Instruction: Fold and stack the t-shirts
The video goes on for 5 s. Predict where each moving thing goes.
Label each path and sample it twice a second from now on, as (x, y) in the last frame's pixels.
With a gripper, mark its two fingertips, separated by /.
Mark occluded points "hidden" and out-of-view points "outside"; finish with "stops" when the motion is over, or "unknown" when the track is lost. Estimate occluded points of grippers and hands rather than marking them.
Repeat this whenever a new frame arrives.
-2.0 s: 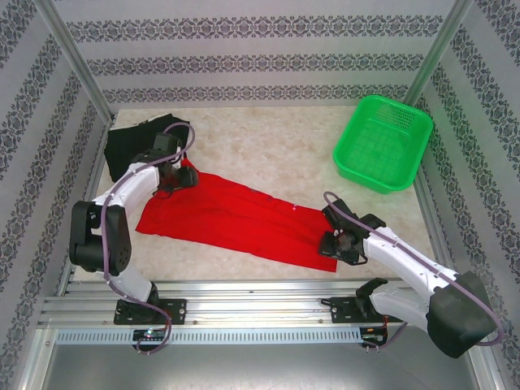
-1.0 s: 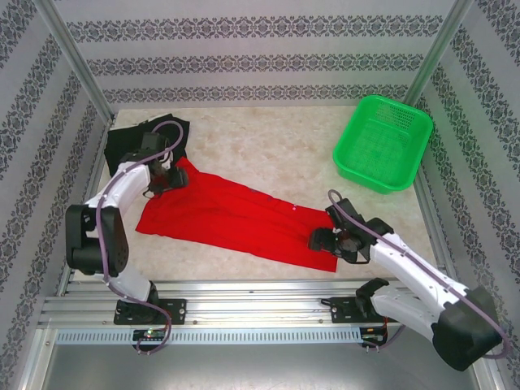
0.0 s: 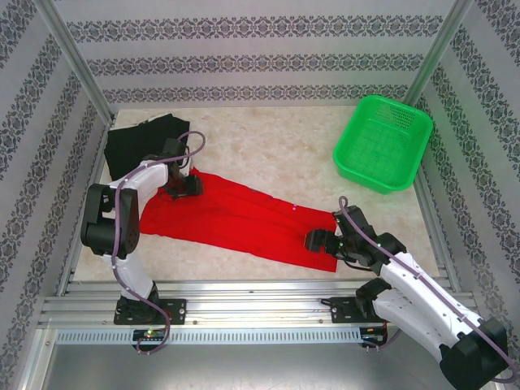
red t-shirt with teddy bear print: (232, 218) (232, 218) (232, 218) (232, 218) (232, 218) (233, 219) (236, 222) (237, 223) (237, 222) (251, 212) (268, 203)
robot's left gripper: (187, 194)/(198, 193) (197, 192)/(197, 192) (194, 183)/(194, 183) (193, 192)/(193, 192) (193, 195)/(193, 195) (189, 208)/(189, 208) (186, 222)/(186, 222) (172, 215)/(190, 209) (168, 211)/(183, 205) (189, 182)/(201, 178) (224, 149)/(237, 144)
robot's right gripper: (309, 242)/(333, 248) (309, 242)/(333, 249) (318, 243)/(341, 254) (322, 244)/(337, 252) (331, 244)/(331, 244) (332, 239)/(333, 240) (337, 245)/(338, 245) (337, 241)/(349, 247) (305, 227)/(318, 230) (313, 247)/(325, 251) (302, 254)/(317, 259)

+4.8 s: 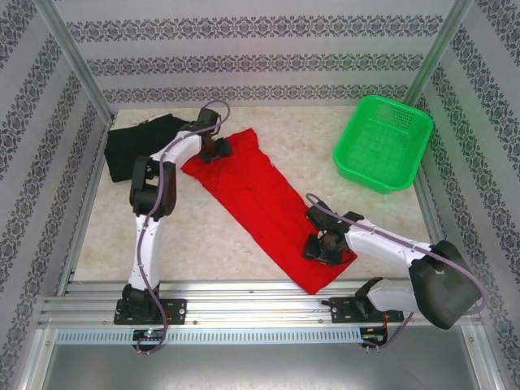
robot's left gripper: (214, 158)/(226, 154) (217, 137)/(235, 130) (216, 167)/(230, 163) (224, 173)/(237, 170) (227, 180)/(232, 179) (229, 180)/(232, 180) (223, 181)/(232, 179) (224, 171)/(236, 168) (224, 175)/(234, 172) (226, 181)/(230, 179) (228, 184)/(229, 184)
robot's right gripper: (308, 257)/(320, 261) (301, 234)/(315, 239) (302, 228)/(320, 234) (300, 223)/(322, 229) stops

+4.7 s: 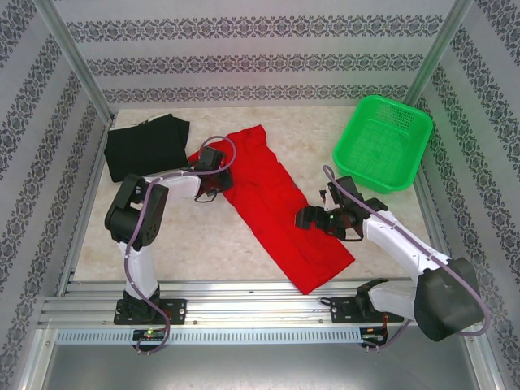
red t-shirt with teddy bear print: (270, 202) (270, 202) (270, 202) (270, 202) (270, 202) (269, 202) (261, 199) stops
robot's left gripper: (228, 183)/(228, 183) (227, 182)/(228, 181) (222, 193)/(231, 191) (218, 154)/(232, 150) (232, 156)/(243, 152) (248, 139)/(258, 135) (255, 126)/(262, 119) (240, 114)/(253, 100) (221, 176)/(239, 168) (222, 260)/(236, 256) (232, 268)/(242, 264)
robot's right gripper: (299, 223)/(322, 230) (299, 224)/(322, 231) (298, 225)/(322, 232) (298, 226)/(322, 233) (297, 234)/(321, 243) (288, 240)/(310, 251) (257, 242)/(279, 254) (273, 224)/(298, 234) (295, 257)/(316, 263) (294, 265)/(309, 268) (294, 266)/(308, 269)

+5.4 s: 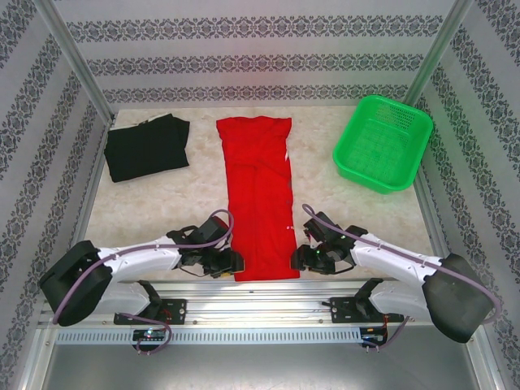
red t-shirt with teddy bear print: (259, 197) (259, 197) (259, 197) (259, 197) (258, 193) (256, 175) (256, 169) stops
robot's left gripper: (233, 272)/(242, 270) (236, 273)/(243, 271) (245, 271)/(246, 271) (247, 268)/(247, 268) (239, 258)/(239, 258) (235, 221)/(235, 221) (227, 193)/(227, 193) (228, 178)/(228, 178) (232, 172)/(232, 172) (224, 158)/(232, 149) (214, 172)/(227, 164)
robot's right gripper: (294, 267)/(308, 269) (294, 267)/(307, 270) (292, 268)/(305, 270) (283, 264)/(291, 265) (295, 257)/(295, 257) (285, 215)/(285, 215) (279, 178)/(280, 178) (285, 172)/(285, 172) (285, 169)/(285, 169) (284, 149)/(295, 153) (287, 184)/(300, 190)

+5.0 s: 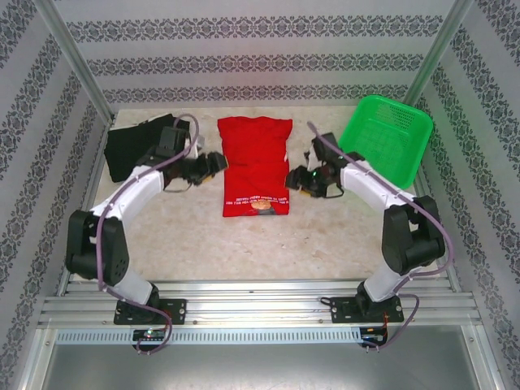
red t-shirt with teddy bear print: (256, 166) (256, 166) (256, 166) (256, 166) (252, 166) (250, 184) (248, 179) (248, 176) (248, 175) stops
robot's left gripper: (214, 174)/(227, 166) (216, 215)/(229, 207) (221, 218)/(233, 210) (229, 212)/(237, 205) (232, 204)/(232, 204) (222, 226)/(222, 226) (218, 175)/(219, 175) (225, 159)/(225, 159) (212, 135)/(224, 120) (199, 183)/(215, 171) (203, 185)/(219, 174)
robot's right gripper: (287, 186)/(299, 191) (279, 212)/(293, 218) (276, 210)/(289, 217) (279, 211)/(287, 215) (283, 206)/(283, 206) (280, 228)/(281, 228) (277, 171)/(277, 171) (280, 160)/(280, 160) (287, 141)/(297, 148) (269, 150)/(278, 156) (255, 143)/(261, 148)

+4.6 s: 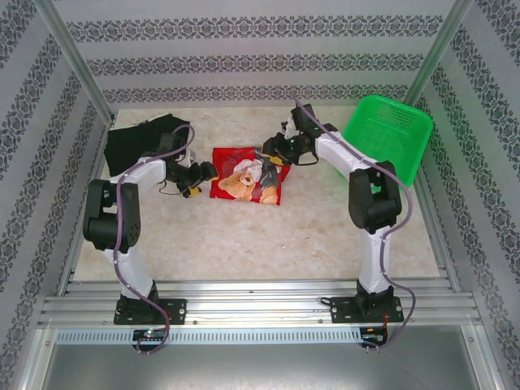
red t-shirt with teddy bear print: (249, 175) (249, 171) (249, 171) (252, 170) (247, 164) (226, 153) (205, 142) (201, 140) (189, 138) (163, 137) (161, 144)
robot's left gripper: (201, 189)/(216, 178) (204, 185)/(220, 173) (205, 185)/(223, 171) (211, 183)/(227, 177) (237, 170)/(237, 170) (218, 138)/(218, 138) (185, 125)/(185, 125) (187, 124)/(187, 124) (175, 115)/(175, 115) (137, 113)/(137, 113) (127, 141)/(128, 141)
robot's right gripper: (264, 153)/(272, 159) (256, 140)/(260, 145) (264, 130)/(270, 137) (275, 135)/(282, 143) (288, 149)/(295, 156) (293, 163)/(300, 170) (291, 169)/(297, 176) (291, 169)/(298, 176) (291, 169)/(298, 177) (290, 170)/(297, 178) (289, 176)/(296, 184)

